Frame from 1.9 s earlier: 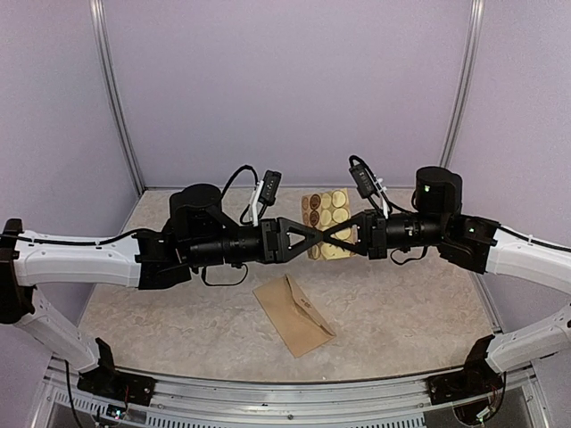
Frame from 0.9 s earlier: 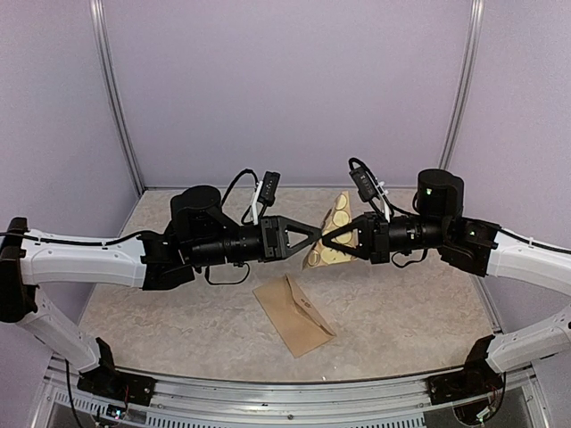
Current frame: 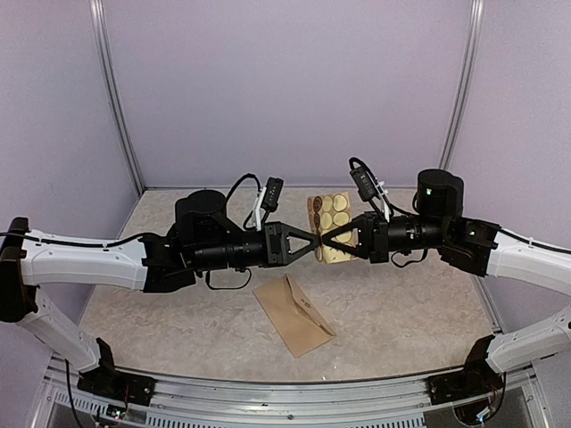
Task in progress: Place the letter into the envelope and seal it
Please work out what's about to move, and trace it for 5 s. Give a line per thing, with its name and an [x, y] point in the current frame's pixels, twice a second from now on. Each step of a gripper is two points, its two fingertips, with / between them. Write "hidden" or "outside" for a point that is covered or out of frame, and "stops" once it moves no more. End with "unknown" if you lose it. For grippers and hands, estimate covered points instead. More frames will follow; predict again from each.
sheet of round stickers: [330, 228] [329, 228] [324, 233] [317, 237] [313, 242] [312, 250] [301, 247] [312, 243] [315, 247] [316, 245] [321, 249]
round brown seal sticker: [319, 238] [317, 237] [313, 243] [307, 249] [306, 253] [309, 259] [305, 255] [307, 255] [309, 259] stops
robot's left gripper: [318, 241]/[319, 240] [313, 242]/[314, 242] [285, 247]/[298, 243] [294, 249]/[297, 247] [303, 252]/[303, 252] [310, 261]/[310, 261] [303, 254]/[303, 255] [302, 254]/[302, 254] [304, 259]/[304, 259] [305, 257]/[304, 257] [312, 259]/[312, 259]
robot's right gripper: [323, 239]/[323, 239] [323, 239]/[323, 239] [323, 242]/[323, 242] [322, 250]/[322, 249] [319, 252]/[319, 252] [315, 258]/[315, 257] [322, 259]/[320, 254] [343, 262]/[325, 248] [324, 257]/[321, 254] stops

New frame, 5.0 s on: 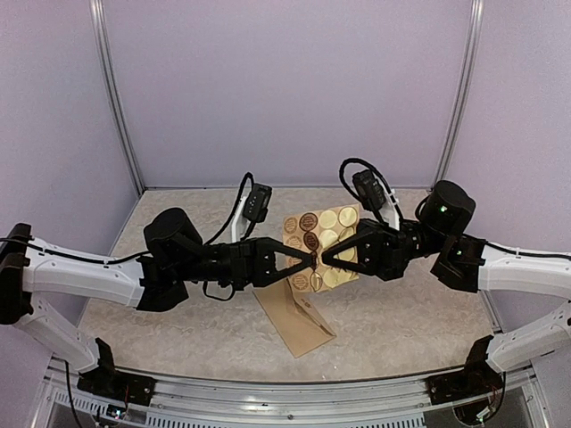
round brown seal sticker: [313, 260] [312, 262] [308, 259] [308, 249] stops
robot's left gripper: [312, 260]/[312, 260] [313, 262]/[313, 262] [306, 259]/[306, 259] [258, 219]/[266, 221] [300, 241]/[306, 242] [304, 247]/[311, 249] [306, 249]/[311, 249] [304, 248]/[308, 249] [306, 249]/[307, 249] [308, 250]/[310, 251] [304, 248]/[304, 248]
robot's right gripper: [323, 257]/[323, 257] [320, 254]/[320, 254] [317, 250]/[317, 250] [320, 243]/[320, 243] [314, 244]/[314, 244] [313, 246]/[314, 246] stops

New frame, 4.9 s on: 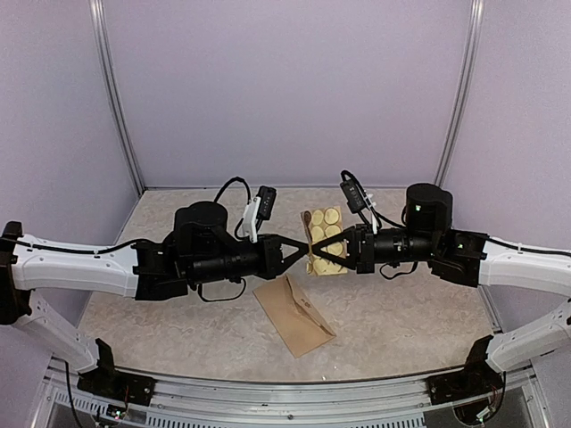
sheet of round stickers: [324, 241] [335, 237] [346, 267] [344, 279] stops
round brown seal sticker: [310, 250] [291, 248] [270, 251] [272, 251] stops
robot's left gripper: [307, 248]/[307, 248] [290, 248]/[290, 248] [262, 250]/[262, 250] [267, 248]/[267, 248] stops
robot's right gripper: [313, 249]/[313, 249] [319, 245]/[319, 245] [362, 251]/[373, 254] [370, 248]/[387, 252] [305, 247]/[303, 239] [281, 249]/[281, 247] [282, 247]/[282, 247] [284, 247]/[284, 243] [282, 254]/[283, 245] [280, 254]/[279, 251] [280, 251]/[280, 251]

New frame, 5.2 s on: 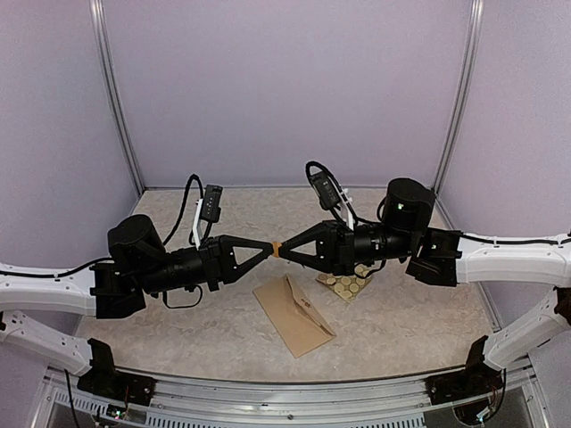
round brown seal sticker: [276, 250] [276, 250] [277, 246] [289, 253] [293, 257] [294, 258] [309, 261] [310, 274] [307, 290] [303, 304] [294, 309]
robot's left gripper: [271, 247]/[271, 247] [272, 248]/[272, 248] [271, 246]/[272, 247] [277, 249]/[284, 252] [288, 257]/[289, 257] [289, 255]/[290, 257] [279, 248]/[286, 252] [300, 279]/[305, 280] [293, 297]/[296, 298] [288, 303]/[291, 304] [288, 304]/[290, 304]
robot's right gripper: [280, 252]/[279, 250] [279, 251]/[279, 251] [285, 243]/[285, 243] [307, 245]/[307, 245] [299, 261]/[299, 257] [297, 257]/[297, 257] [312, 258]/[312, 258] [322, 267]/[322, 267] [319, 288]/[319, 288] [307, 305]/[307, 305] [295, 310]/[295, 310]

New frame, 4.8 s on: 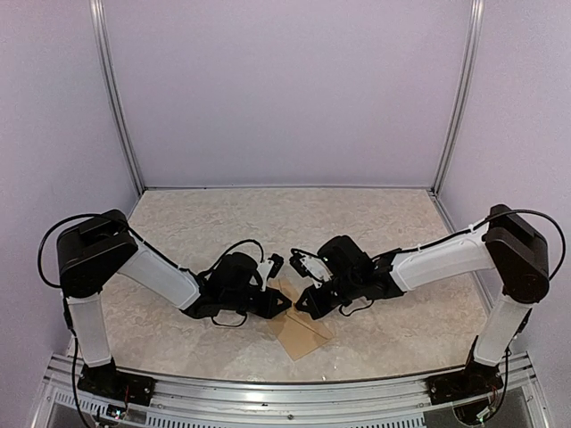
round brown seal sticker: [295, 307] [292, 311] [289, 315] [286, 317] stops
robot's left gripper: [288, 304]/[290, 304] [288, 304]/[290, 304] [288, 304]/[290, 304] [288, 304]/[290, 304] [287, 304]/[289, 304] [283, 298]/[285, 298] [273, 295]/[274, 296] [277, 309]/[277, 309] stops
robot's right gripper: [297, 307]/[297, 307] [293, 312]/[293, 312] [291, 316]/[291, 316] [287, 318]/[287, 318] [282, 319]/[282, 319] [277, 323]/[283, 319] [280, 318]/[287, 313] [293, 304]/[295, 303] [289, 312]/[290, 312] [286, 317]/[286, 317] [281, 320]/[281, 320]

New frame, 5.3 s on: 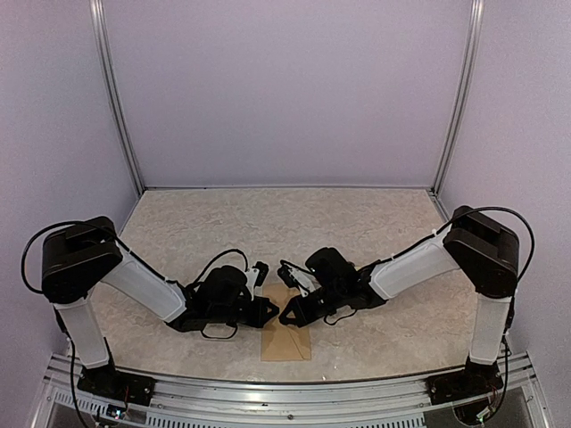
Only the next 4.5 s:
sheet of round stickers: [344, 279] [344, 279] [344, 279] [344, 279] hidden hidden [362, 276] stops
robot's left gripper: [277, 311]/[277, 311] [277, 312]/[278, 312] [277, 312]/[277, 312] [277, 312]/[277, 312] [276, 313]/[277, 313] [277, 314]/[277, 314] [275, 314]/[275, 314] [251, 259]/[276, 263] [150, 229]/[176, 219] [105, 246]/[132, 235]
robot's right gripper: [281, 320]/[281, 320] [281, 324]/[281, 324] [285, 329]/[285, 329] [287, 320]/[287, 320] [281, 322]/[281, 322] [289, 319]/[289, 319] [302, 317]/[302, 317] [294, 276]/[317, 272] [386, 225]/[411, 231] [440, 230]/[469, 235]

